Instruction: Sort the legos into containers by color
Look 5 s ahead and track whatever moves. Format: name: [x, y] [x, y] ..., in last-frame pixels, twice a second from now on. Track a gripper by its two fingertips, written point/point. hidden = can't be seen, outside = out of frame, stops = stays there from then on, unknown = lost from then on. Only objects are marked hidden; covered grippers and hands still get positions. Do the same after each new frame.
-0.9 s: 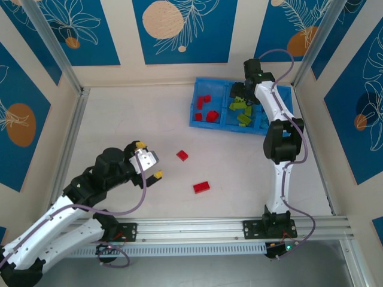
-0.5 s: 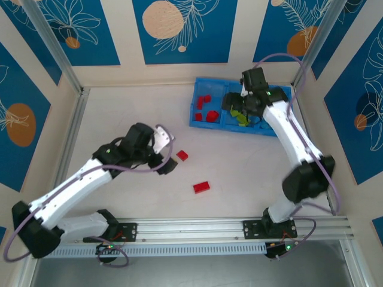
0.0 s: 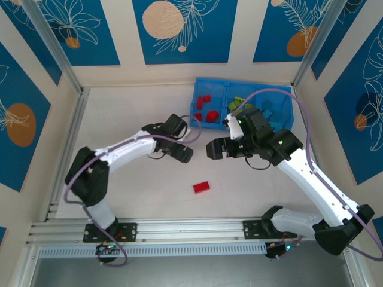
small red lego brick: hidden [182, 155] [183, 156] [181, 155] hidden hidden hidden [202, 108] stops
long red lego brick: [201, 187] [201, 187] [201, 187] [201, 187] [201, 187] [201, 187] [201, 187] [201, 187] [200, 167] [199, 142] [203, 117]
robot's left gripper: [171, 147]/[187, 156] [170, 154]/[188, 149] [175, 158]/[188, 154] [181, 158]/[187, 157] [202, 104]/[208, 105] [204, 96]/[217, 100] [185, 125]/[199, 130] [190, 176]/[201, 189] [198, 184]/[202, 191] [197, 179]/[200, 183] [198, 103]/[203, 105]
robot's right gripper: [208, 150]/[226, 148] [210, 155]/[228, 153] [213, 156]/[231, 155] [212, 159]/[230, 159] [216, 153]/[233, 154] [219, 154]/[237, 155] [227, 150]/[245, 153] [231, 147]/[248, 153] [233, 148]/[250, 154] [230, 150]/[246, 156] [216, 156]/[232, 158]

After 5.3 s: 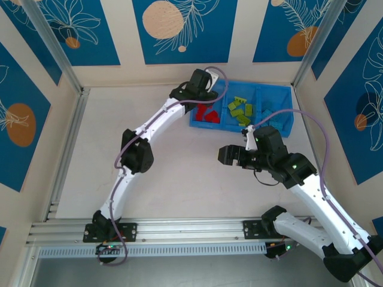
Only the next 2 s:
robot's left gripper: [203, 90]/[213, 95] [173, 106]/[185, 111] [118, 140]/[140, 145] [112, 139]/[133, 140] [113, 136]/[134, 138]
robot's right gripper: [220, 154]/[236, 156] [243, 147]/[262, 154] [254, 144]/[272, 149] [243, 134]/[262, 134] [243, 133]/[262, 133]

